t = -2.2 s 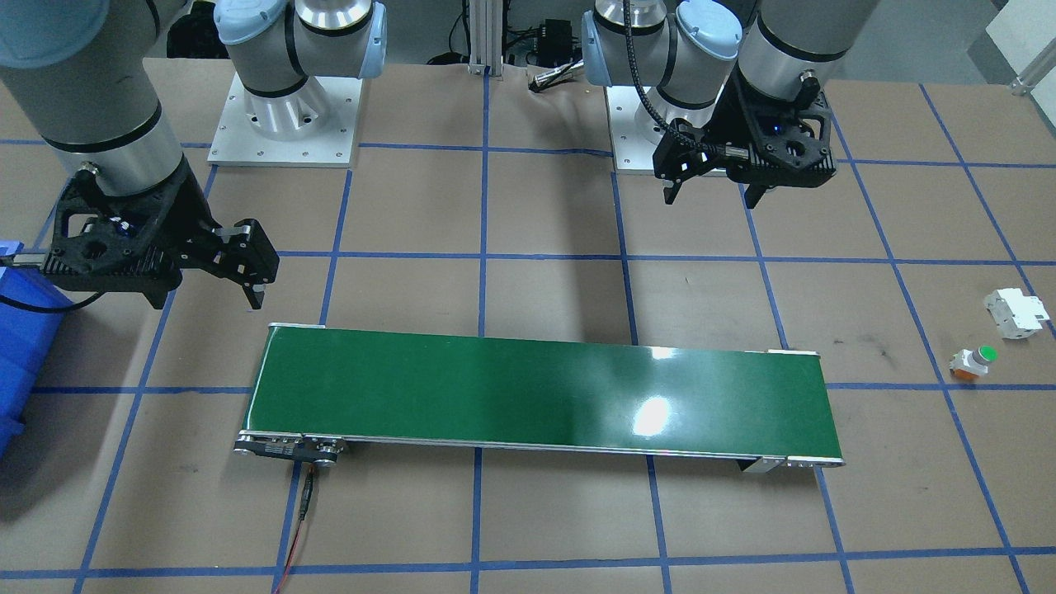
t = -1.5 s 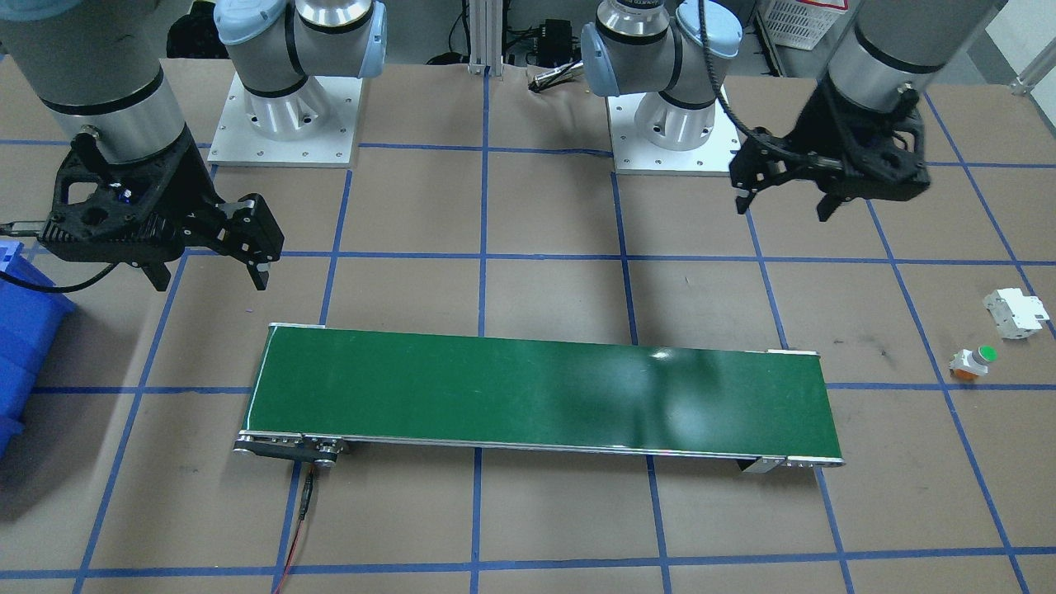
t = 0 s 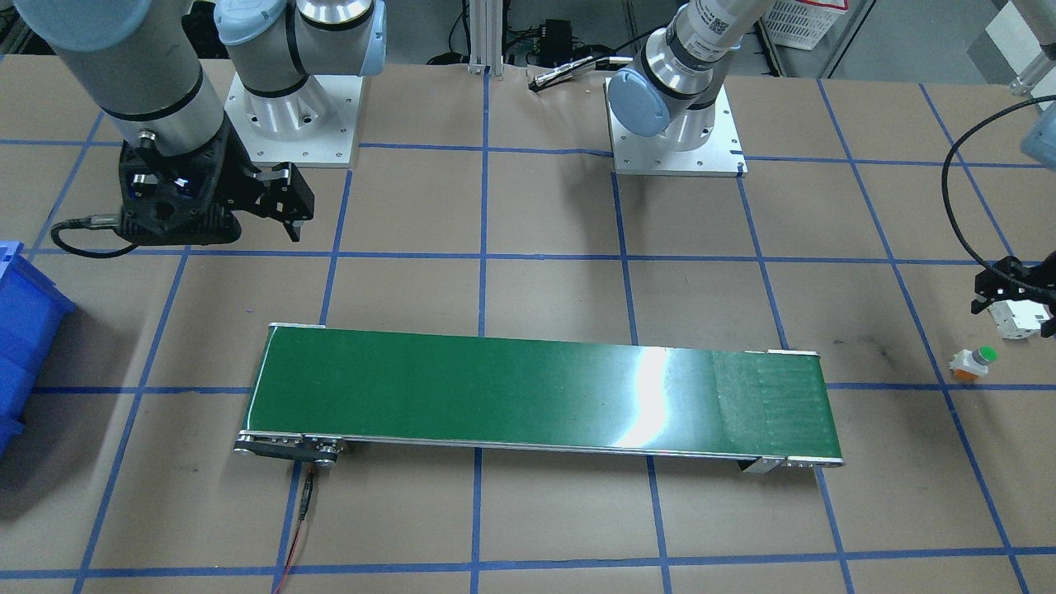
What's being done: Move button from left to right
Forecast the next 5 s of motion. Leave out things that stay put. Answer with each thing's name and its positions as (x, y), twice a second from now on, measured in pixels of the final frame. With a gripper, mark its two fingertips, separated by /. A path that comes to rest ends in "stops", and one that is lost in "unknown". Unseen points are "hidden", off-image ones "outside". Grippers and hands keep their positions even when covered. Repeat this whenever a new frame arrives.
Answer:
green-capped push button: (972, 363) (972, 363) (972, 363) (977, 360) (987, 355) (993, 350) (939, 360) (889, 369) (867, 381) (845, 393) (835, 398)
left gripper: (295, 241)/(205, 243) (293, 258)/(201, 260) (290, 274)/(197, 277) (292, 285)/(198, 288) (297, 289)/(203, 294) (302, 294)/(208, 299) (301, 299)/(207, 305) (301, 306)/(207, 313) (309, 330)/(217, 337) (317, 354)/(227, 362) (322, 366)/(234, 375)
right gripper: (975, 312)/(1046, 335) (963, 328)/(1030, 350) (951, 344)/(1014, 366) (951, 351)/(1009, 370) (962, 350)/(1015, 364) (968, 350)/(1016, 359) (913, 361)/(962, 366) (861, 371)/(910, 374) (841, 382)/(890, 387) (821, 393)/(869, 400) (812, 398)/(860, 404)

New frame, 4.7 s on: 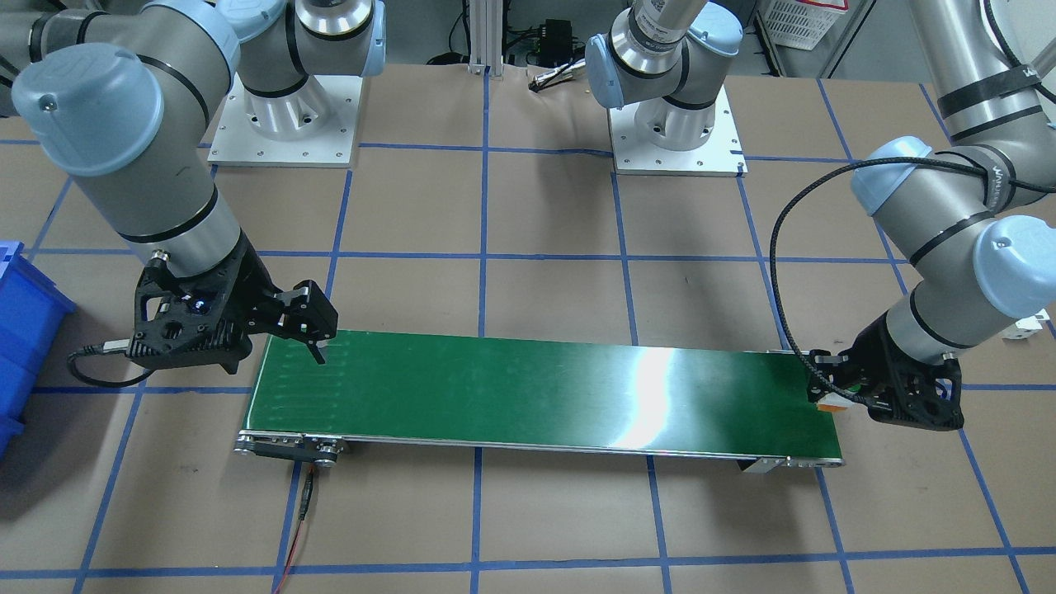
green-capped push button: (837, 398) (835, 398) (811, 399) (787, 400) (761, 401) (707, 399) (654, 397) (597, 393) (542, 390) (487, 387) (433, 385)
left gripper: (320, 363)/(231, 371) (323, 368)/(236, 378) (325, 370)/(239, 380) (327, 372)/(242, 382) (330, 375)/(246, 385) (355, 383)/(274, 396) (379, 392)/(301, 406) (387, 398)/(312, 410) (394, 400)/(322, 409) (400, 398)/(330, 405) (405, 396)/(339, 401)
right gripper: (813, 398)/(861, 404) (812, 398)/(859, 404) (789, 395)/(839, 403) (766, 392)/(819, 402) (745, 386)/(802, 398) (760, 329)/(828, 335) (775, 277)/(852, 277) (783, 276)/(861, 275) (787, 272)/(864, 270) (786, 266)/(864, 264) (786, 260)/(863, 258)

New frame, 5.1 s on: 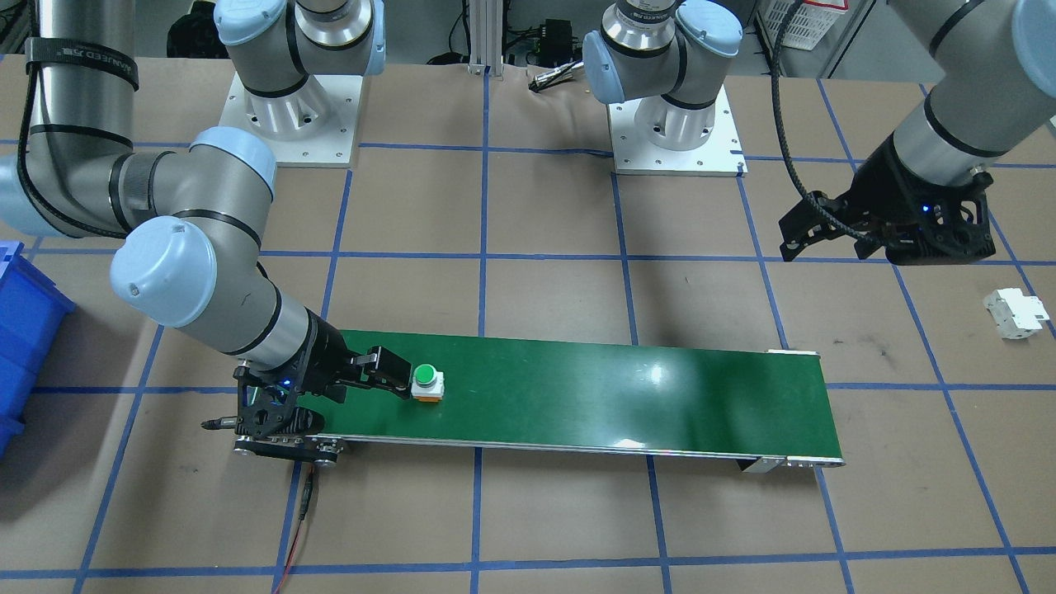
green-capped push button: (427, 384) (386, 383) (342, 381) (234, 381) (126, 381) (53, 381) hidden hidden hidden hidden hidden
left gripper: (406, 396)/(340, 401) (387, 393)/(333, 397) (365, 390)/(324, 393) (261, 394)/(217, 394) (157, 398)/(110, 395) (86, 401)/(36, 396) outside outside outside outside outside
right gripper: (785, 259)/(863, 257) (785, 254)/(863, 252) (786, 249)/(863, 248) (795, 253)/(870, 249) (804, 257)/(878, 251) (809, 259)/(882, 252) (805, 259)/(879, 252) (800, 260)/(875, 253) (784, 266)/(862, 263) (772, 270)/(850, 266) (760, 273)/(839, 269)

